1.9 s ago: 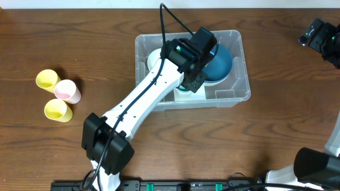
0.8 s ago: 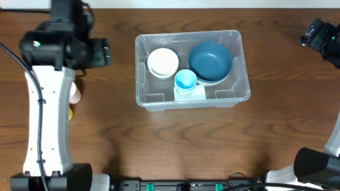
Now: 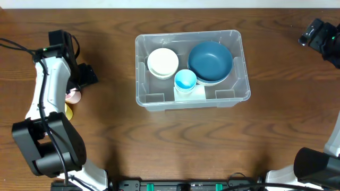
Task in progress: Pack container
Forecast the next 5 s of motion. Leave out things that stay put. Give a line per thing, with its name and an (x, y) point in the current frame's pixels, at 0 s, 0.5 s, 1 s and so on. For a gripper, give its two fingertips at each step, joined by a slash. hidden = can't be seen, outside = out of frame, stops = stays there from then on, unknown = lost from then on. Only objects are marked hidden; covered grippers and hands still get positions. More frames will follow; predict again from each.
pink cup: (67, 91) (69, 92) (70, 92) (70, 92) (72, 95) (77, 86) hidden hidden hidden (161, 92) (162, 92)
robot's left gripper: (70, 90)/(91, 82) (67, 96)/(87, 87) (67, 92)/(86, 84) (69, 93)/(86, 86) (80, 96)/(83, 95) (86, 88)/(86, 87) (117, 65)/(118, 65) (157, 78)/(158, 79) (165, 92)/(166, 92) (162, 94)/(169, 97) (157, 92)/(169, 97)

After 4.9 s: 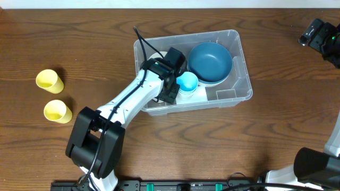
yellow cup: (58, 111) (58, 111) (58, 111) (58, 111) (58, 111) (59, 111) (59, 111) (59, 109) (67, 108) (98, 86) hidden
robot's left gripper: (159, 93)/(171, 98) (153, 83)/(166, 88) (147, 75)/(162, 79) (75, 89)/(92, 82) (54, 107)/(68, 96) (60, 106)/(73, 96) (62, 103)/(73, 95) (65, 102)/(72, 97) (73, 102)/(73, 102) (107, 82)/(107, 82) (142, 67)/(142, 67)

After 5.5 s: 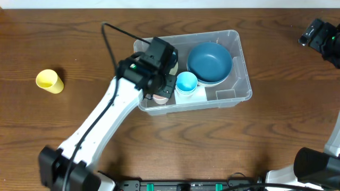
yellow cup: (49, 81) (49, 81) (49, 81) (49, 81) (50, 81) (50, 81) (57, 79) (66, 77) (76, 73) (89, 67) hidden
robot's left gripper: (166, 85)/(166, 86) (157, 87)/(176, 94) (126, 55)/(152, 59) (42, 57)/(68, 47) (37, 73)/(62, 60) (48, 73)/(72, 63) (61, 72)/(66, 70) (71, 74)/(72, 74) (83, 63)/(84, 63) (93, 62)/(94, 62) (117, 50)/(118, 50)

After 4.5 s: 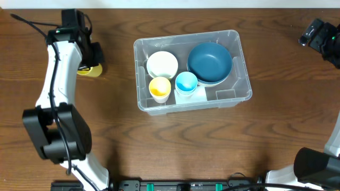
yellow cup: (89, 67) hidden hidden hidden hidden (160, 86) (160, 86) (160, 86) (160, 85) (160, 83) (159, 81)
robot's left gripper: (93, 62)/(94, 62) (117, 50)/(118, 50) (157, 71)/(157, 71) (164, 78)/(164, 79) (166, 84)/(167, 84) (157, 84)/(172, 91) (150, 92)/(166, 97) (140, 107)/(157, 109) (145, 112)/(161, 112) (148, 110)/(163, 110) (147, 108)/(163, 108)

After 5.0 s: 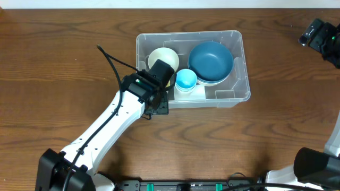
robot's left gripper: (147, 108)/(163, 108) (146, 106)/(162, 106) (138, 96)/(159, 96) (108, 102)/(140, 103) (64, 118)/(103, 119) (43, 123)/(78, 110) (78, 105)/(105, 97) (85, 110)/(110, 103) (89, 110)/(115, 104) stops

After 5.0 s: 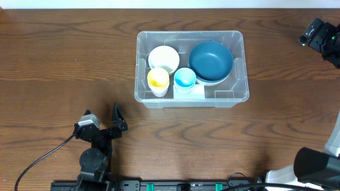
robot's right gripper: (304, 36)/(331, 53) (293, 34)/(322, 50) (251, 47)/(285, 52) (251, 93)/(281, 98) (253, 96)/(285, 93) (251, 103)/(281, 100) (246, 108)/(275, 105) stops

